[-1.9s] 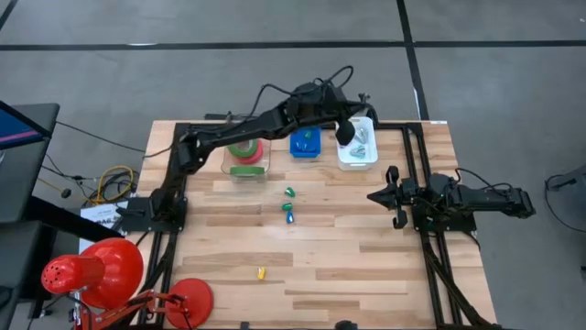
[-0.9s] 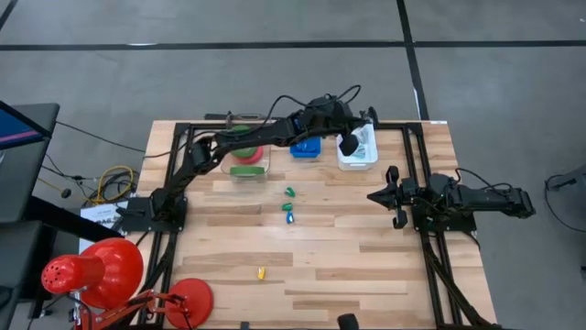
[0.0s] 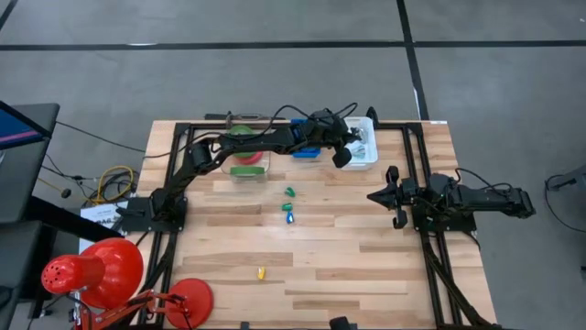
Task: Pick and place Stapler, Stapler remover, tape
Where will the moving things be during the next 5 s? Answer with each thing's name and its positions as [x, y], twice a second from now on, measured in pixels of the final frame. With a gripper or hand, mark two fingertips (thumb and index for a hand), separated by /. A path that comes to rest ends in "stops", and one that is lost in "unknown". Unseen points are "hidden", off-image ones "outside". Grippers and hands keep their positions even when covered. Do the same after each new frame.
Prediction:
grey eraser cap: [356, 132] [359, 159] stops
robot's left gripper: [355, 138]/[355, 138] [355, 137]/[357, 141] [356, 134]/[358, 142] [349, 144]/[351, 156] [327, 177]/[327, 192] [302, 201]/[299, 214] [290, 213]/[287, 226] [273, 224]/[268, 236] [260, 243]/[250, 253] [258, 268]/[245, 271] [261, 272]/[248, 276]

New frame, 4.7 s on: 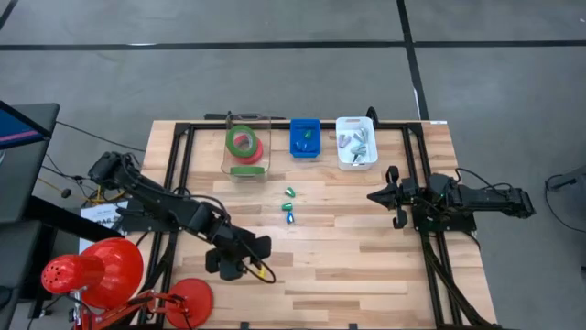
yellow eraser cap: [262, 273] [262, 273] [262, 273] [262, 273] [262, 273] hidden hidden hidden hidden [263, 268] [269, 256]
robot's left gripper: [259, 271]/[246, 274] [262, 275]/[249, 278] [262, 279]/[246, 282] [265, 280]/[248, 283] [271, 268]/[256, 272] [266, 273]/[250, 275] [264, 273]/[253, 275] [262, 274]/[255, 275] [262, 274]/[255, 275] [265, 272]/[258, 274] [271, 254]/[265, 257]

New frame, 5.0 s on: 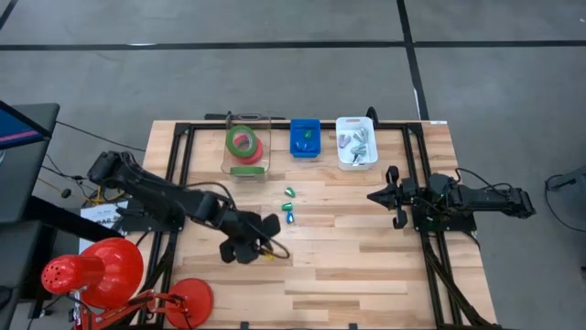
yellow eraser cap: [269, 255] [281, 214] [289, 169] [292, 131] [298, 133] [301, 130] [299, 130] [303, 145] stops
robot's left gripper: [272, 251]/[266, 255] [282, 213]/[277, 218] [290, 167]/[288, 173] [291, 129]/[291, 136] [299, 131]/[300, 137] [298, 125]/[299, 131] [297, 123]/[299, 130] [297, 120]/[299, 133] [301, 123]/[303, 137] [304, 147]/[304, 161] [300, 173]/[297, 187]

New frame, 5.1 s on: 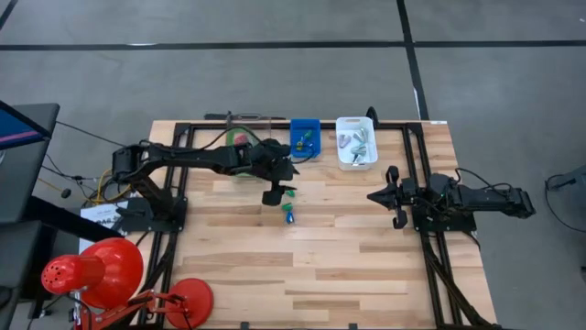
green eraser cap: [289, 192] [289, 192] [289, 192] hidden hidden hidden hidden hidden [307, 135] [304, 124] [303, 120]
human hand: outside outside outside outside outside outside outside outside outside [273, 327]/[268, 317] [270, 319]/[270, 303]
robot's left gripper: [299, 175]/[296, 189] [295, 175]/[291, 189] [295, 183]/[289, 195] [295, 189]/[288, 200] [296, 190]/[289, 201] [294, 192]/[289, 200] [294, 193]/[291, 198] [297, 185]/[294, 190] [305, 147]/[304, 153] [304, 122]/[304, 128] [304, 117]/[304, 123]

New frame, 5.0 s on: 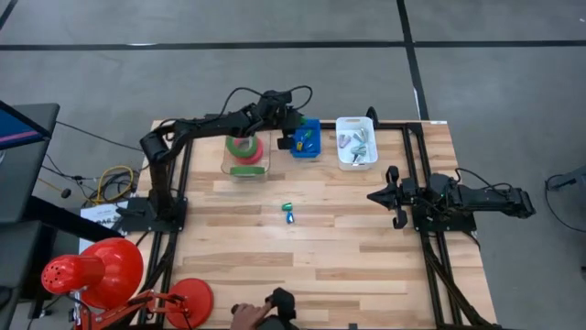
green eraser cap: [303, 120] [305, 126] [301, 134] stops
human hand: [270, 319]/[270, 303] [272, 318]/[273, 303] [273, 321]/[269, 302] [277, 327]/[271, 321] outside outside outside outside outside outside outside
robot's left gripper: [304, 117]/[304, 123] [306, 121]/[306, 127] [304, 117]/[305, 129] [308, 118]/[310, 132] [313, 139]/[313, 153] [308, 174]/[305, 187] [296, 192]/[295, 204] [284, 206]/[282, 221] [288, 199]/[285, 216] stops

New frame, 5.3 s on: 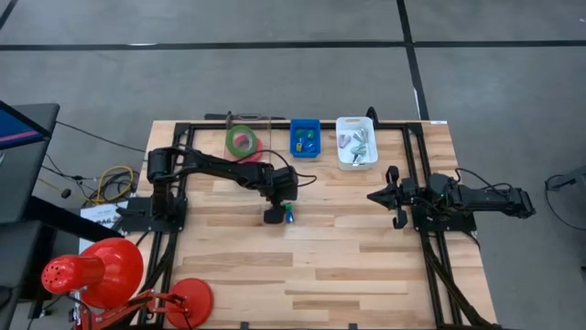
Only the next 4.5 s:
green eraser cap: [287, 207] [287, 206] [288, 203] [291, 191] [296, 170] [300, 143] [302, 127] [304, 131] [304, 132] [308, 137]
robot's left gripper: [287, 200]/[285, 213] [286, 204]/[285, 210] [287, 203]/[287, 207] [290, 195]/[289, 198] [295, 169]/[295, 173] [299, 140]/[300, 144] [301, 125]/[302, 129] [301, 132]/[303, 135] stops

